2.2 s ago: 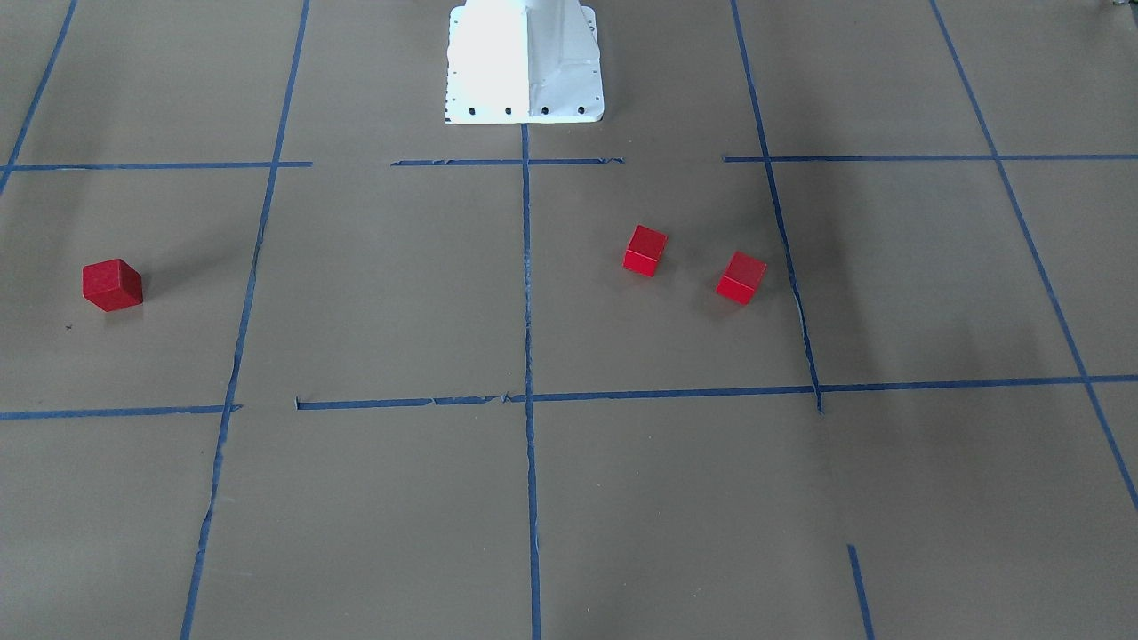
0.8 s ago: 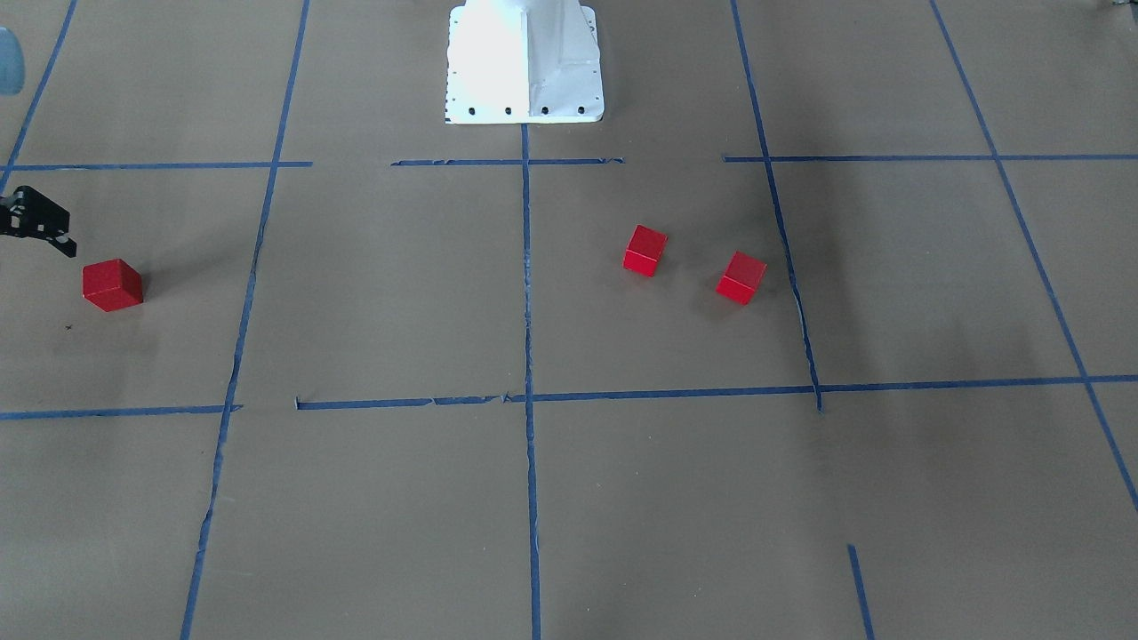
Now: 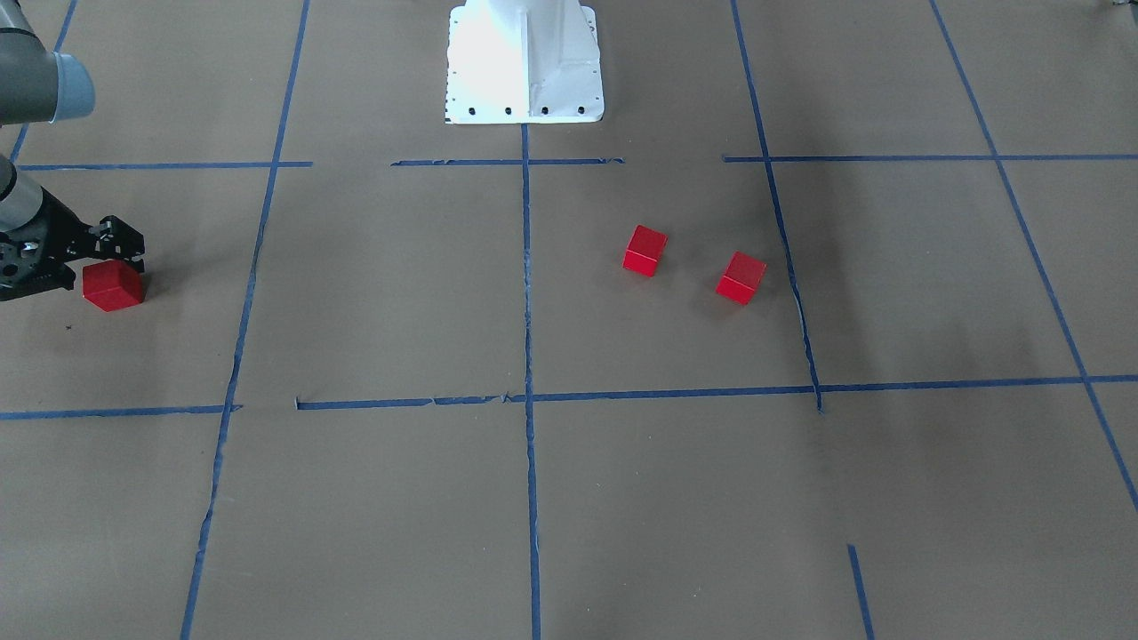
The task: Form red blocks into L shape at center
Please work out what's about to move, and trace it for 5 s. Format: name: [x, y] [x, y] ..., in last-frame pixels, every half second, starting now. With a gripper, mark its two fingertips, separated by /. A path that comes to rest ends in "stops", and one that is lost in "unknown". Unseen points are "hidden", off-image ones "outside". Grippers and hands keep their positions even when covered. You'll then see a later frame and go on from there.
red block: [112, 284] [112, 284] [177, 280] [274, 274] [393, 269] [525, 265] [529, 266] stops
robot's right gripper: [144, 269]/[80, 285] [152, 280]/[107, 292] [164, 275]/[127, 285] [274, 271]/[234, 280] [452, 271]/[414, 274] [544, 264]/[508, 263] [554, 268]/[519, 268] [555, 265]/[516, 266] [570, 261]/[508, 263] [512, 294]/[441, 299] [274, 366]/[192, 383]

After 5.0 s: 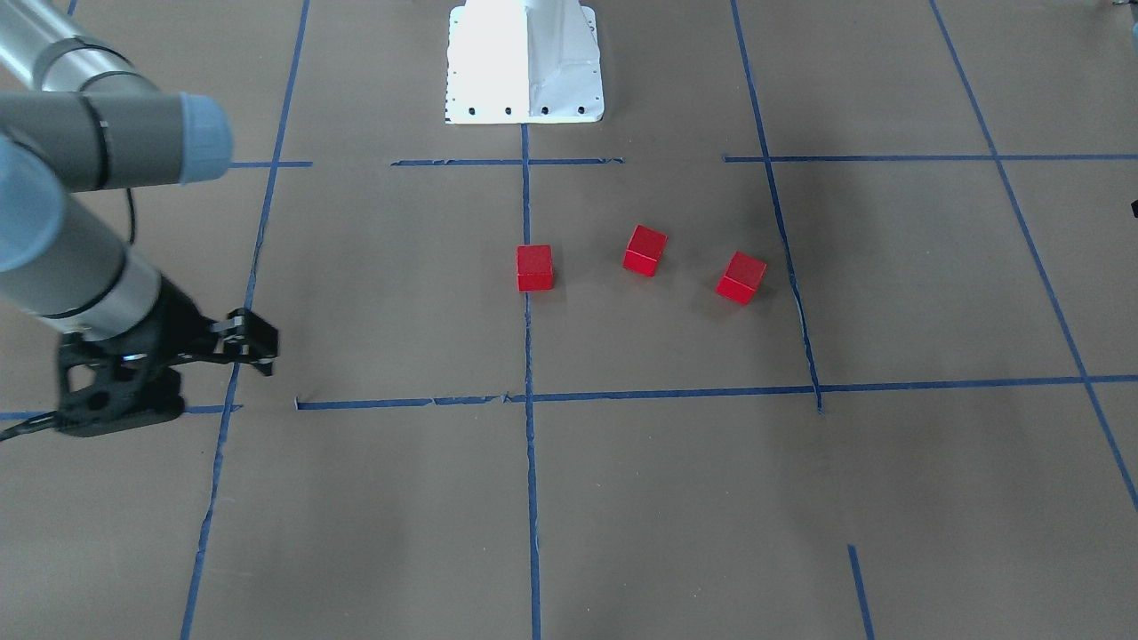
red block: [644, 251] [644, 251] [644, 251] [644, 251] [644, 251] [644, 251] [644, 251] [644, 251] [623, 269] [602, 287] hidden
robot's left gripper: outside/[1136, 209] outside outside/[1099, 239] [998, 258]/[925, 231] [781, 251]/[715, 231] [691, 250]/[629, 235] [677, 263]/[619, 248] [671, 266]/[617, 252] [658, 270]/[621, 261] [631, 295]/[595, 293] [584, 317]/[547, 320]
robot's right gripper: [274, 366]/[192, 383] outside outside outside stops

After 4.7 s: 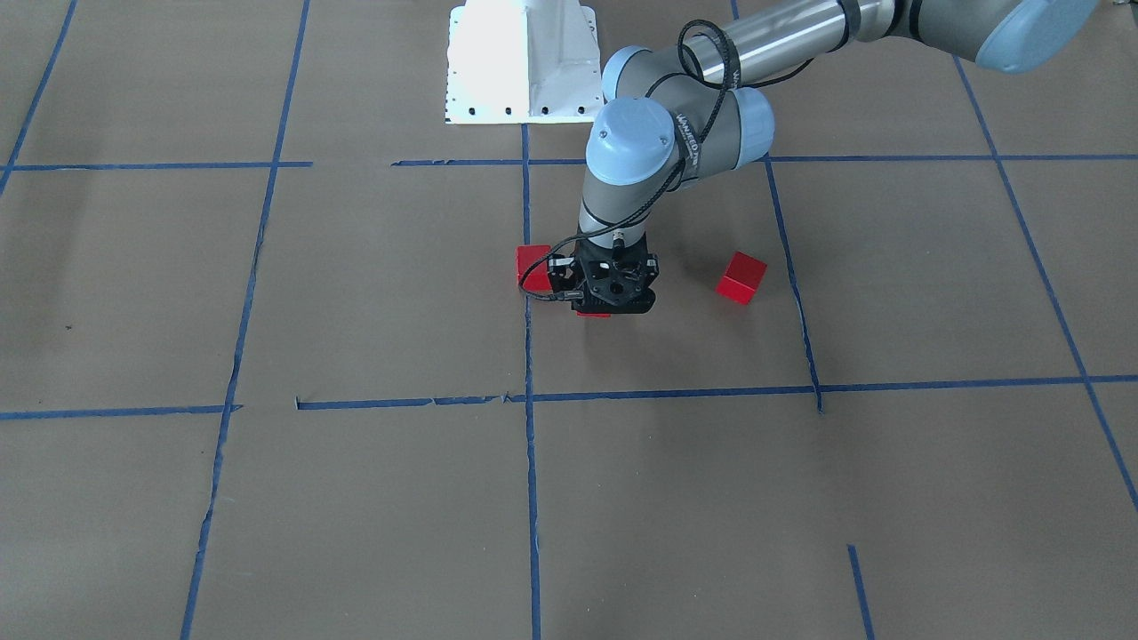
red block: [596, 293] hidden hidden hidden hidden hidden hidden hidden hidden hidden [535, 292]
robot's left gripper: [614, 306]/[577, 306] [572, 318]/[536, 322] [557, 307]/[521, 313] [554, 304]/[519, 309] [555, 304]/[519, 309] [554, 303]/[519, 308] [554, 302]/[518, 308] [554, 302]/[517, 307] [559, 300]/[511, 307] [580, 302]/[517, 309] [704, 297]/[638, 291]

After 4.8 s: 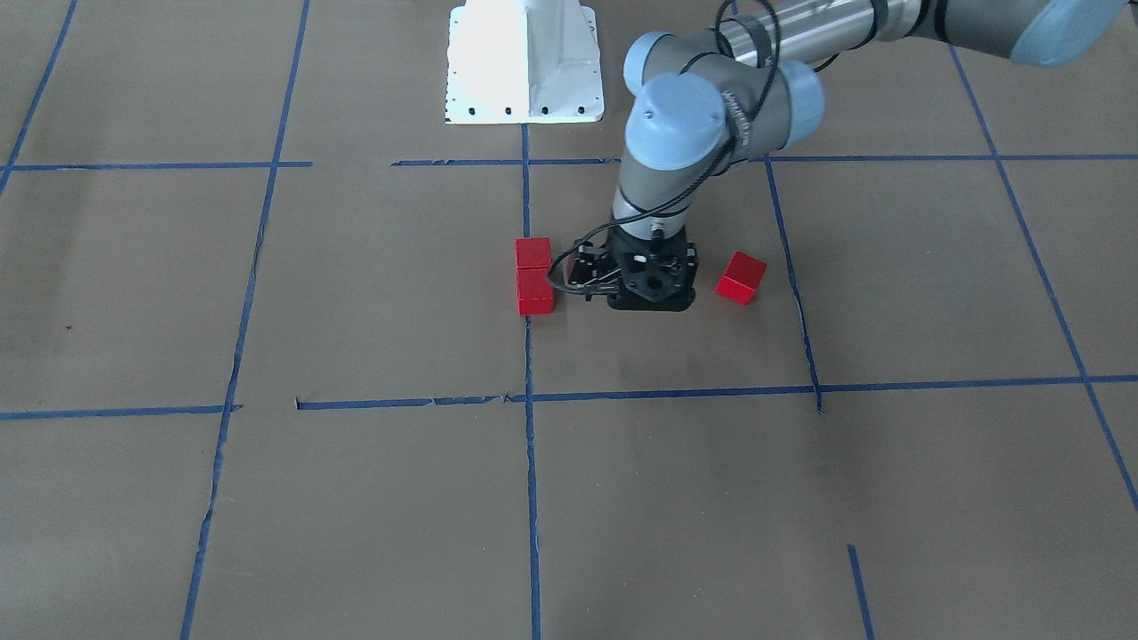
red block: [742, 277] [742, 277] [742, 277] [742, 277] [732, 277] [723, 277] [706, 276] [673, 270] [650, 275] [633, 285] [605, 293]
robot's left gripper: [655, 300]/[590, 298] [771, 289]/[707, 274] [785, 293]/[726, 273] [770, 292]/[713, 272] [756, 295]/[700, 276] [741, 297]/[706, 285] [716, 297]/[678, 294] [692, 283]/[662, 299] [660, 272]/[651, 304] [645, 274]/[658, 307] [608, 281]/[626, 311]

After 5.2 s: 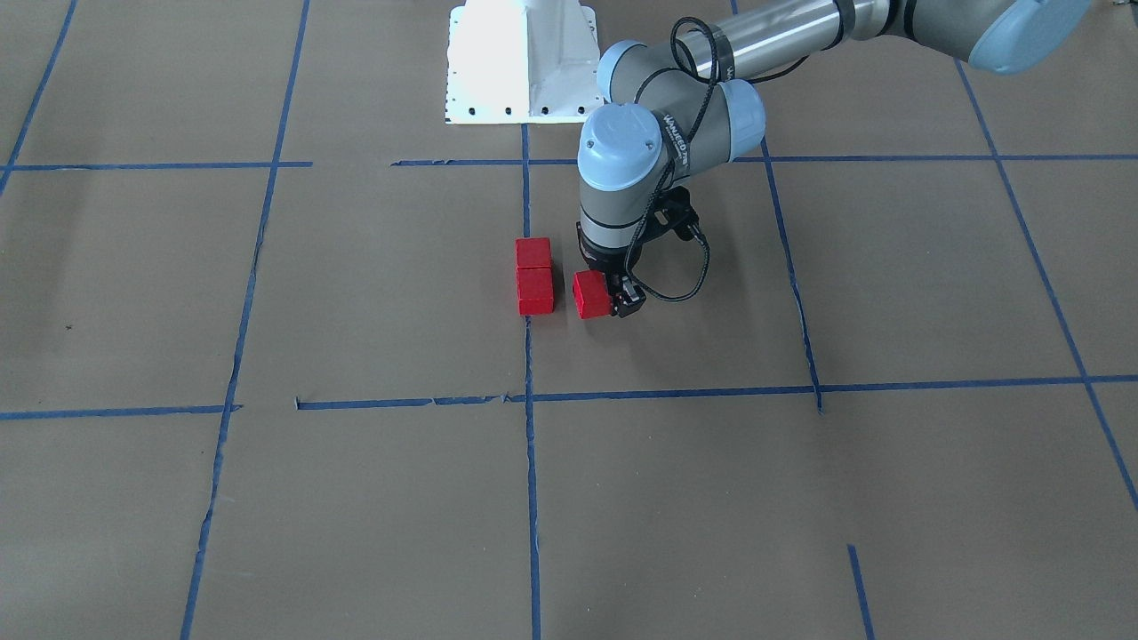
red block: [594, 295] [582, 296] [574, 296] stops
robot's left gripper: [599, 283]/[617, 313] [581, 289]/[598, 318] [580, 286]/[597, 315] [578, 284]/[595, 314] [576, 280]/[591, 310] [576, 280]/[591, 310] [574, 279]/[589, 309] [573, 272]/[589, 311] [576, 242]/[596, 294] [641, 200]/[641, 255] [746, 218]/[718, 266]

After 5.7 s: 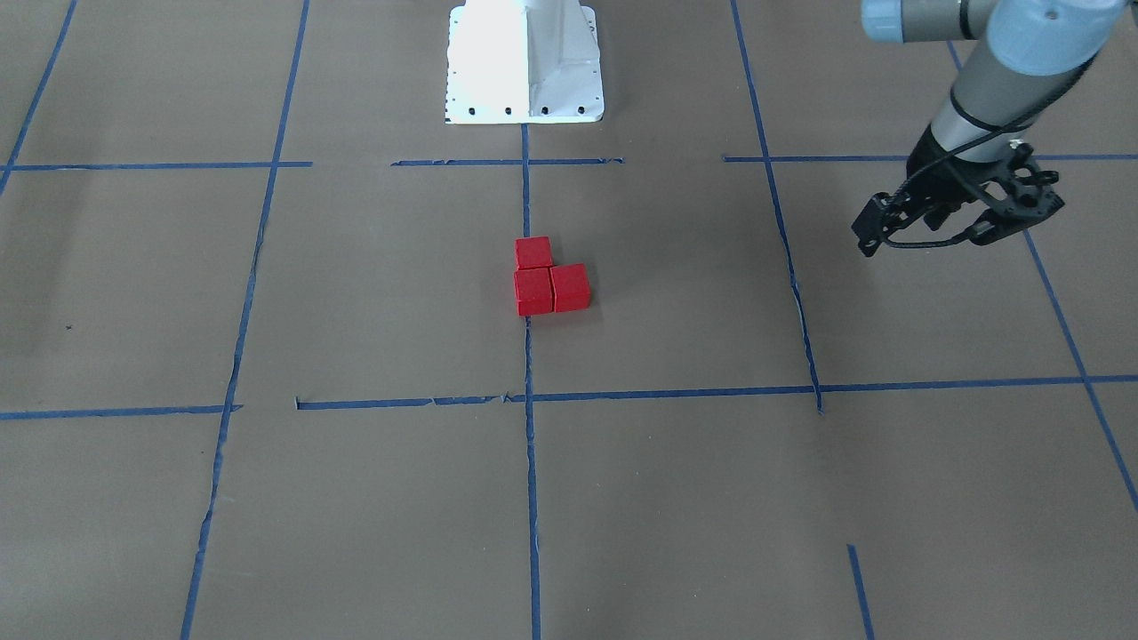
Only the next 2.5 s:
robot's left gripper: [927, 226]/[867, 251] [1085, 216]/[1012, 222] outside/[1120, 200] outside outside outside

